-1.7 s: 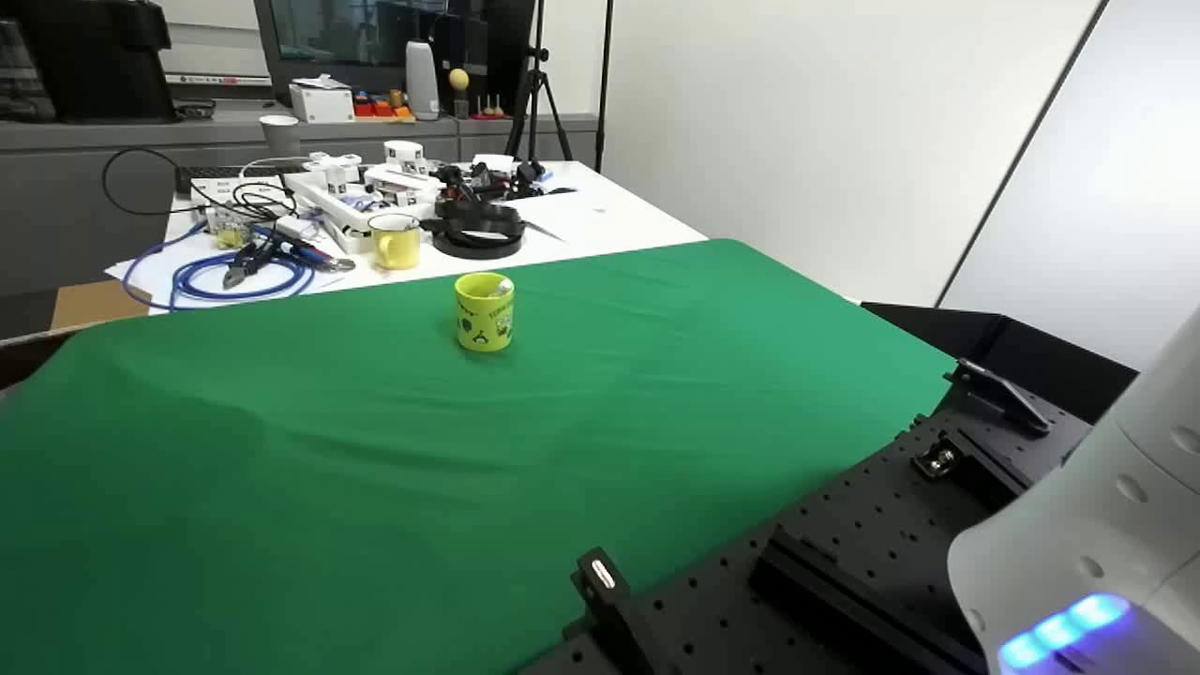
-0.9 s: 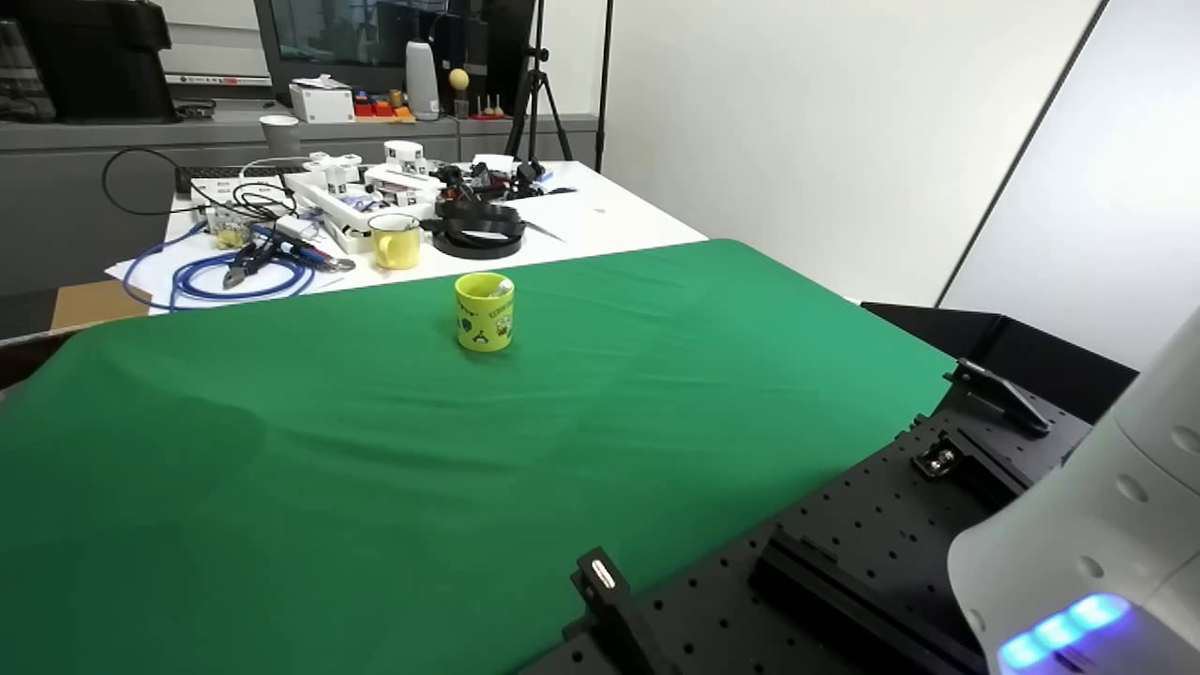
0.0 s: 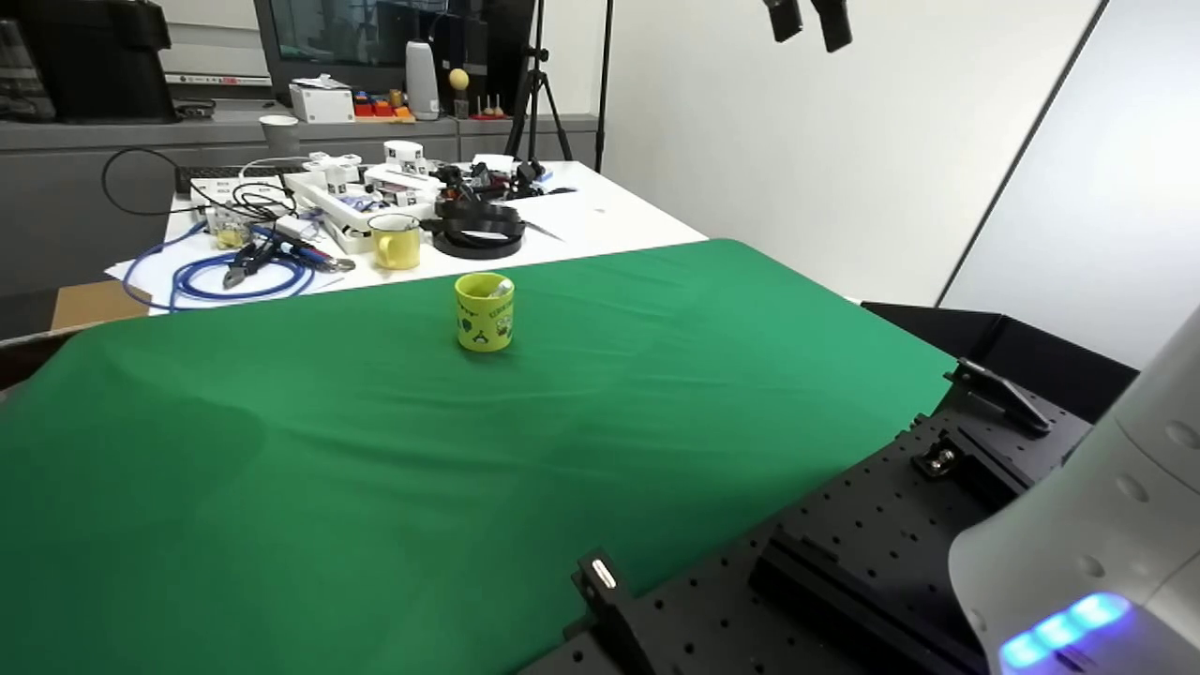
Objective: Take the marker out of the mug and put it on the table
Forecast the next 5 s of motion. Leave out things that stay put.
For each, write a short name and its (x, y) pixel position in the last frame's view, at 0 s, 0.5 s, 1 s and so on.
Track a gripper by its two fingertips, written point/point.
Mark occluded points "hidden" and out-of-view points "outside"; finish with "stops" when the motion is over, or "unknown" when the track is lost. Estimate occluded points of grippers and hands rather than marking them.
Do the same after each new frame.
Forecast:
gripper: (835, 47)/(789, 38) (760, 69)/(714, 64) (762, 68)/(716, 63) (709, 85)/(669, 85) (620, 138)/(582, 142) (587, 156)/(548, 162) (595, 195)/(555, 206) (577, 233)/(537, 247) (576, 238)/(537, 252) (563, 222)/(524, 236) (550, 232)/(510, 246)

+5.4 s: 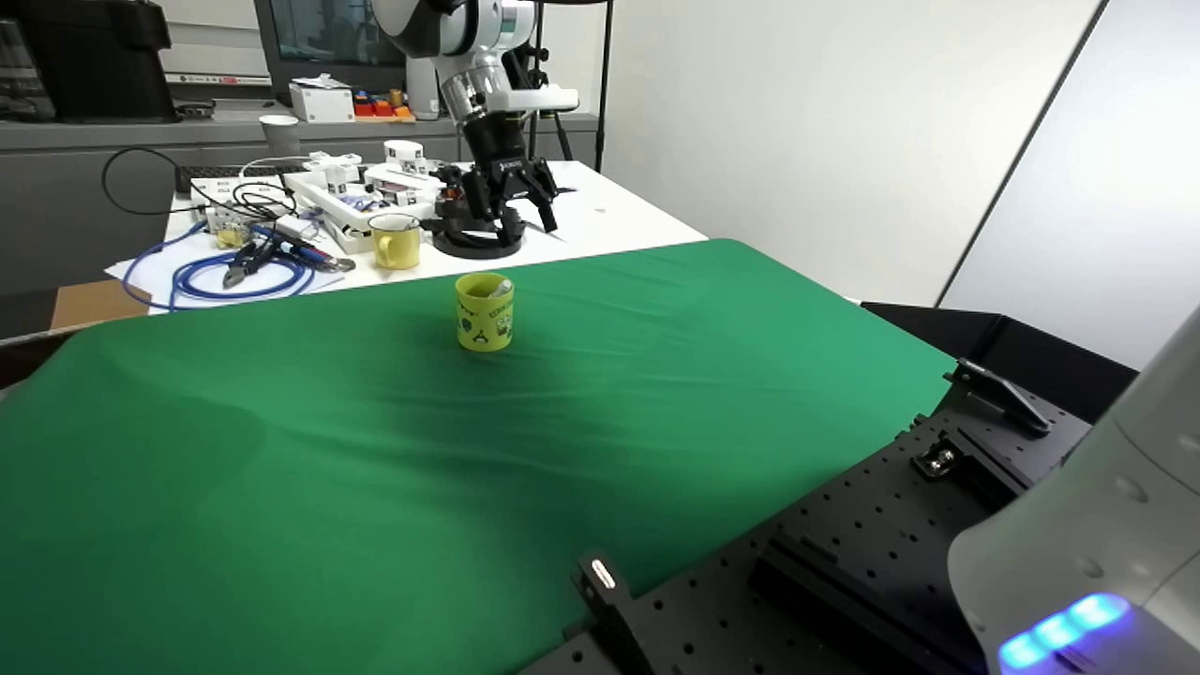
gripper: (550, 231)/(510, 245) (549, 239)/(509, 254) (542, 257)/(503, 273) (556, 266)/(515, 279) (553, 272)/(513, 286) (552, 271)/(512, 285) (552, 274)/(513, 287) (550, 272)/(511, 287) (536, 267)/(500, 283) (522, 269)/(486, 286) (521, 273)/(486, 291)

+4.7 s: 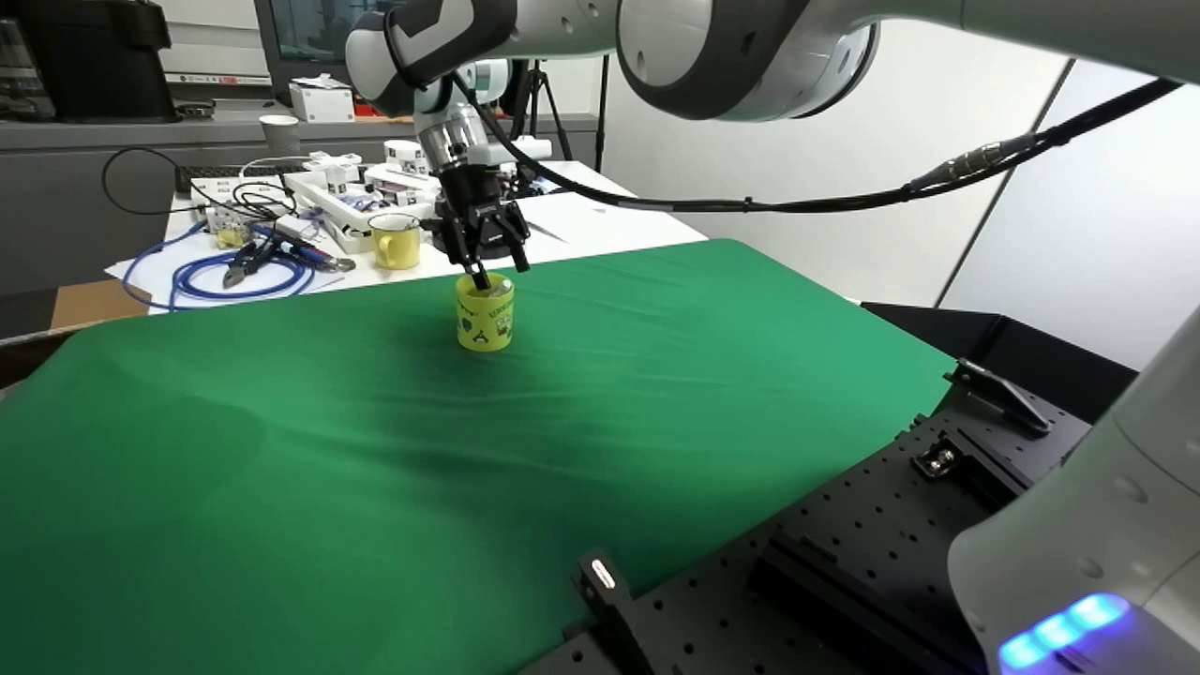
white marker with blue cap: (487, 308) (487, 307) (484, 306) (483, 299) (481, 278) (478, 237) (468, 268) (454, 303) (434, 309) (414, 308) (385, 321)
gripper: (523, 271)/(487, 288) (517, 277)/(486, 294) (511, 284)/(498, 292) (511, 287)/(504, 292) (512, 254)/(504, 258) (516, 200)/(508, 201) (523, 212)/(517, 212) (490, 274)/(488, 275) (458, 280)/(461, 280) (442, 276)/(450, 275) (393, 289)/(405, 287)

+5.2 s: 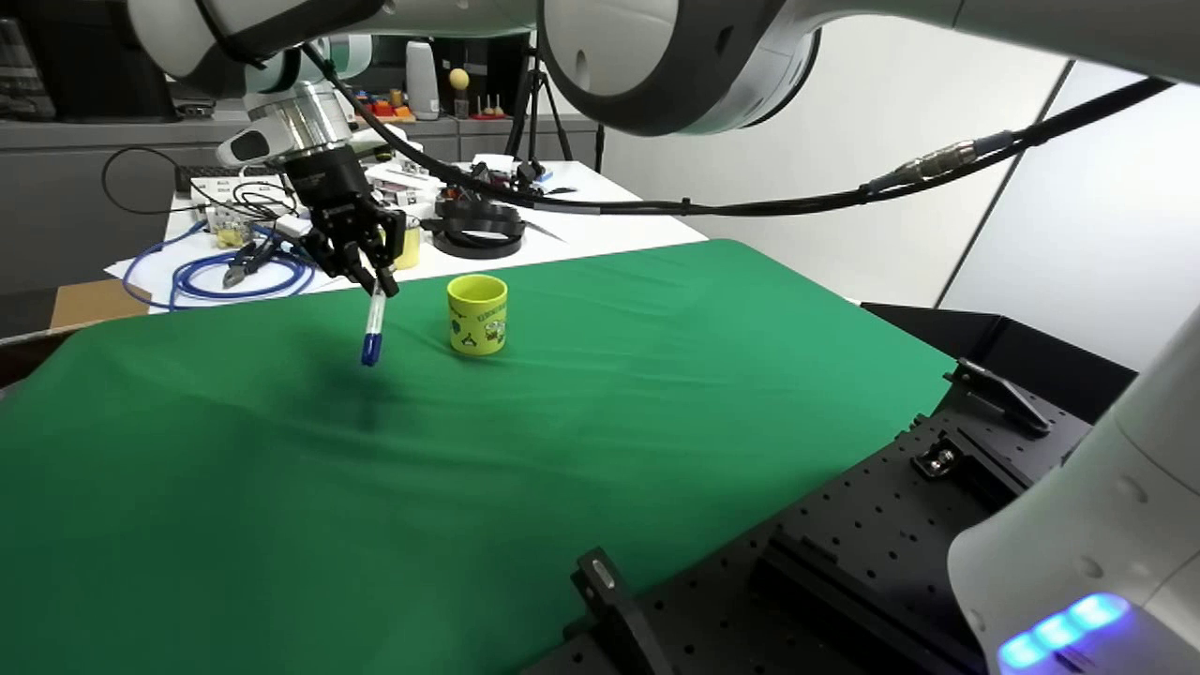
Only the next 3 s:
white marker with blue cap: (373, 326) (377, 326) (362, 328) (341, 340) (336, 369) (343, 406) (351, 409)
gripper: (378, 296)/(391, 294) (380, 296)/(393, 293) (368, 296)/(381, 294) (336, 311)/(351, 309) (335, 341)/(351, 340) (330, 354)/(359, 351) (300, 277)/(366, 272)

